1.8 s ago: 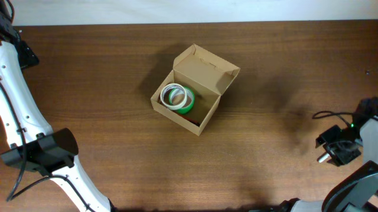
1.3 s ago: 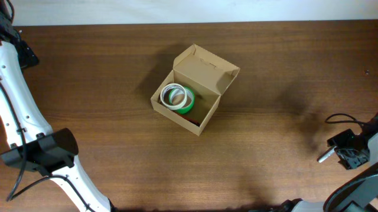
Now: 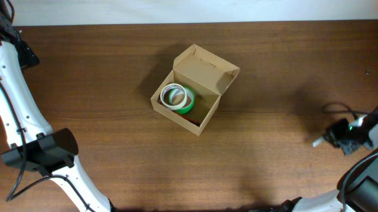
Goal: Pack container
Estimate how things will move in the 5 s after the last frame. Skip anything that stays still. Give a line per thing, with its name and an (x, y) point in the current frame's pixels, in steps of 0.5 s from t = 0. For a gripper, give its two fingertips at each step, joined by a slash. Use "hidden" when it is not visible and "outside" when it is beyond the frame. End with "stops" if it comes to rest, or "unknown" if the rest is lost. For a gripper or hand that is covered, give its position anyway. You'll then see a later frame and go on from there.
black and white marker: (325, 137) (290, 54) (196, 70) (184, 108) (183, 111) (182, 114) hidden hidden hidden hidden hidden
cardboard box: (195, 90) (195, 90) (195, 90) (195, 90) (195, 90) (195, 90) (195, 90) (195, 90) (195, 90) (194, 89) (187, 88)
robot's left gripper: outside/(22, 66) outside/(22, 66) outside/(22, 66) outside/(22, 66) outside/(22, 66) outside/(22, 66) outside/(22, 66) outside/(22, 66) (34, 54)/(49, 46) (81, 49)/(89, 47) (105, 55)/(112, 53)
robot's right gripper: (324, 135)/(324, 135) (282, 55)/(282, 55) (200, 82)/(200, 82) (182, 107)/(182, 106) (181, 110)/(181, 110) (178, 115)/(183, 109) (181, 95)/(187, 87) (270, 36)/(273, 35) (272, 73)/(272, 73) (228, 77)/(228, 77) (214, 69)/(214, 69)

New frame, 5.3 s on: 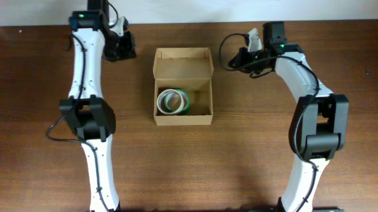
cardboard box: (183, 87) (182, 84) (180, 81) (181, 87) (182, 95) (182, 103) stops
robot's left gripper: (137, 54)/(137, 54) (159, 69)/(159, 69) (162, 58)/(162, 58) (157, 46)/(157, 46) (174, 48)/(174, 48) (177, 54)/(177, 54) (152, 54)/(152, 54) (143, 55)/(143, 55) (151, 79)/(151, 79) (159, 97)/(159, 97) (158, 115)/(158, 115)
robot's right gripper: (228, 64)/(228, 64) (213, 73)/(213, 73) (201, 58)/(201, 58) (200, 52)/(200, 52) (204, 63)/(204, 63) (200, 89)/(200, 89) (207, 96)/(207, 96) (204, 110)/(204, 110) (202, 99)/(202, 99) (217, 64)/(217, 64) (227, 61)/(227, 61)

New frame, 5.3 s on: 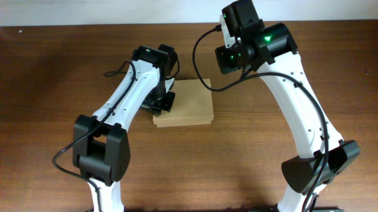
robot's left gripper: (158, 115)/(158, 115) (132, 92)/(132, 92) (70, 76)/(76, 74) (52, 83)/(85, 71) (52, 83)/(85, 71) (52, 83)/(85, 70) (52, 83)/(85, 70) (52, 83)/(85, 70) (52, 83)/(85, 70) (63, 102)/(100, 92) (41, 105)/(77, 89)
robot's right gripper: (228, 60)/(228, 60) (268, 54)/(268, 54) (295, 58)/(302, 60) (284, 58)/(316, 65) (285, 58)/(317, 64) (306, 48)/(343, 55) (278, 126)/(308, 130) (269, 131)/(297, 133) stops

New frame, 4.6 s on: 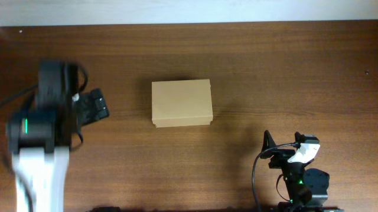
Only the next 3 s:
robot's left gripper: (61, 116)/(98, 103) (39, 114)/(75, 100) (65, 131)/(95, 120) (79, 139)/(108, 127) stops

